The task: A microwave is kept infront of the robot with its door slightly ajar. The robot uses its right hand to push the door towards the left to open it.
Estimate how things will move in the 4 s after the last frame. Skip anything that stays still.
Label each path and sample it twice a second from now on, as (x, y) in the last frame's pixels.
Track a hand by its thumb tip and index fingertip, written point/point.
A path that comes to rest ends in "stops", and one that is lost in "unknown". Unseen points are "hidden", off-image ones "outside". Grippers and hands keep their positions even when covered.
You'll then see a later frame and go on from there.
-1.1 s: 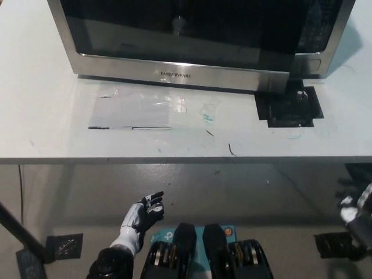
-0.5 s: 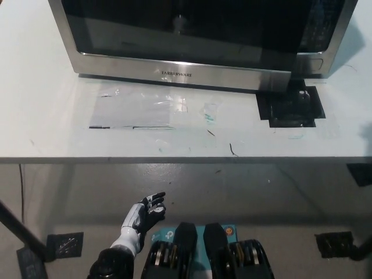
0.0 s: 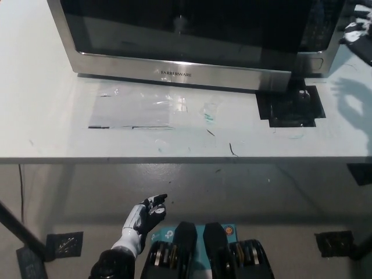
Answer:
microwave door with steel frame: (181, 40) (181, 40) (176, 40) (166, 42) (156, 48) (139, 69) (74, 102) (31, 91) (27, 74)
right robot hand: (339, 42)/(343, 14) (311, 58)/(315, 37) (298, 67)/(299, 55) (288, 73)/(286, 60) (271, 93)/(268, 78) (224, 139)/(215, 122) (158, 165)/(127, 151) (181, 167)/(167, 141) (257, 206)/(249, 183)

